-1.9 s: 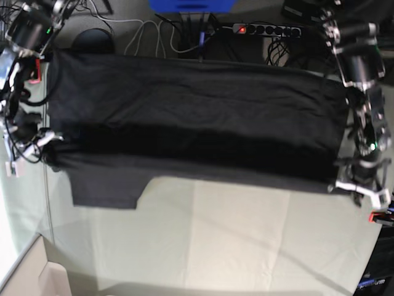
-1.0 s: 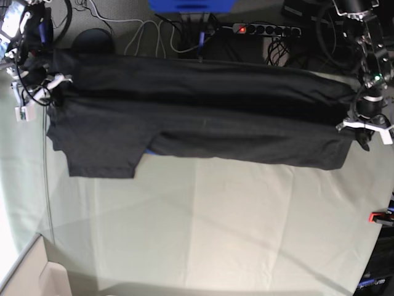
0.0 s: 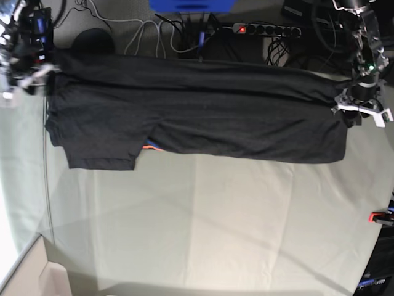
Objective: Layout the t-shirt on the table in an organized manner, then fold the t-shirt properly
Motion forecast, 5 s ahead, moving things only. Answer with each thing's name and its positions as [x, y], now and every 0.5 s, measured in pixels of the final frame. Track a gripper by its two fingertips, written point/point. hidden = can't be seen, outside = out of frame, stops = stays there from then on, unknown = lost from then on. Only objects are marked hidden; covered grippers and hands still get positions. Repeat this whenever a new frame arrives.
black t-shirt with colourful print: [191, 110] [191, 110] [191, 110] [191, 110] [197, 107] [197, 107] [197, 107] [196, 107] [190, 107] [161, 105] [156, 105]
robot's left gripper: [361, 117]/[349, 124] [365, 113]/[345, 124] [365, 113]/[345, 124] [364, 113]/[345, 124] [365, 117]/[345, 128] [365, 121]/[346, 132] [349, 128]/[330, 138] [341, 129]/[340, 130] [335, 145]/[333, 146] [243, 135]/[241, 135] [178, 127]/[176, 127]
robot's right gripper: [54, 91]/[41, 91] [58, 149]/[40, 148] [81, 162]/[65, 160] [65, 160]/[64, 160] [51, 112]/[51, 112] [67, 100]/[56, 98] [69, 98]/[54, 95] stops

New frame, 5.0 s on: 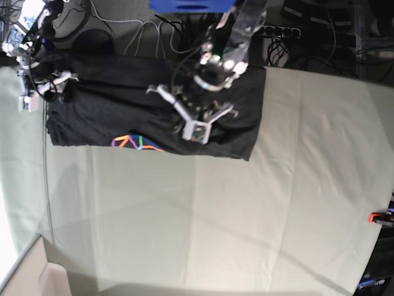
robot's left gripper: [178, 127]/[176, 127] [163, 137]/[161, 136] [173, 153]/[151, 145] [193, 116]/[183, 111] [160, 121]/[150, 113] [196, 145]/[186, 141] [151, 150]/[141, 146] [253, 166]/[242, 165] [338, 137]/[330, 140] [338, 148]/[330, 151] [334, 147]/[325, 150]
robot's right gripper: [68, 98]/[53, 96] [66, 99]/[51, 97] [64, 100]/[49, 97] [64, 100]/[49, 97] [63, 100]/[48, 98] [63, 99]/[48, 97] [53, 94]/[38, 91] [43, 113]/[24, 106] [60, 118]/[41, 108] [68, 110]/[48, 101] [86, 102]/[66, 95]

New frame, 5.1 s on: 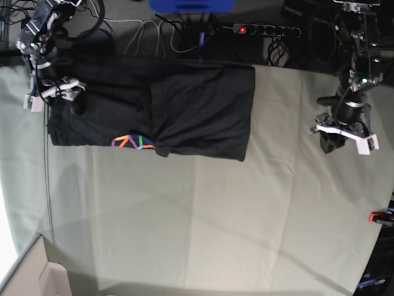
black t-shirt with colourful print: [151, 105] [152, 105] [157, 106] [172, 109] [185, 112] [195, 114] [200, 112] [207, 113] [208, 113] stops
robot's left gripper: [333, 147]/[325, 150] [333, 141]/[325, 144] [334, 140]/[325, 144] [334, 133]/[326, 136] [353, 133]/[345, 138] [370, 130]/[362, 135] [379, 129]/[371, 134] [378, 129]/[371, 134] [379, 135]/[372, 140] stops
robot's right gripper: [89, 103]/[69, 96] [88, 103]/[75, 98] [82, 102]/[79, 102] [108, 128]/[104, 128] [161, 127]/[157, 129] [159, 156]/[155, 156] [206, 133]/[202, 134] [231, 130]/[227, 132] [258, 143]/[233, 155] [217, 116]/[216, 117] [214, 113]/[213, 113]

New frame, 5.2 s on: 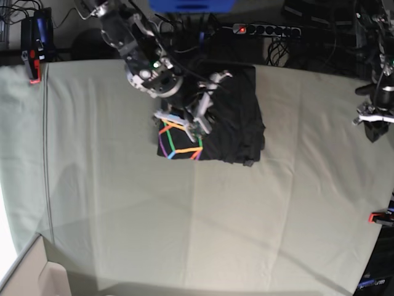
black t-shirt with colourful print: [210, 113] [204, 113] [199, 112] [196, 112] stops
robot's left gripper: [378, 134]/[371, 139] [379, 135]/[372, 140] [379, 135]/[372, 140] [382, 131]/[367, 142] [290, 125]/[270, 128] [255, 104]/[235, 105] [234, 97]/[225, 96] [254, 114]/[253, 114] [269, 103]/[252, 103] [266, 117]/[238, 119] [245, 117]/[218, 116]
robot's right gripper: [213, 119]/[212, 120] [170, 119]/[169, 119] [155, 118]/[154, 119] [150, 119]/[149, 119] [174, 109]/[173, 110] [133, 122]/[132, 122] [135, 122]/[134, 122] stops

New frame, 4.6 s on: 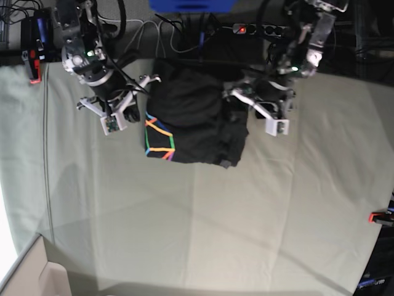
black t-shirt with colourful print: [196, 113] [196, 113] [191, 126] [182, 138] [171, 144] [170, 150] [171, 154] stops
robot's left gripper: [256, 116]/[228, 117] [241, 115]/[223, 114] [237, 137]/[233, 137] [202, 176]/[199, 172] [166, 173]/[165, 169] [173, 215]/[167, 190] [241, 241]/[220, 217] [366, 129]/[366, 129] [363, 57]/[363, 57] [335, 30]/[335, 30] [289, 18]/[289, 18]
robot's right gripper: [136, 119]/[135, 119] [134, 119]/[133, 119] [73, 129]/[72, 129] [42, 119]/[41, 119] [38, 110]/[38, 110] [39, 111]/[39, 111] [40, 123]/[39, 123] [156, 128]/[155, 129] [160, 108]/[159, 108] [118, 75]/[117, 75] [107, 12]/[106, 12]

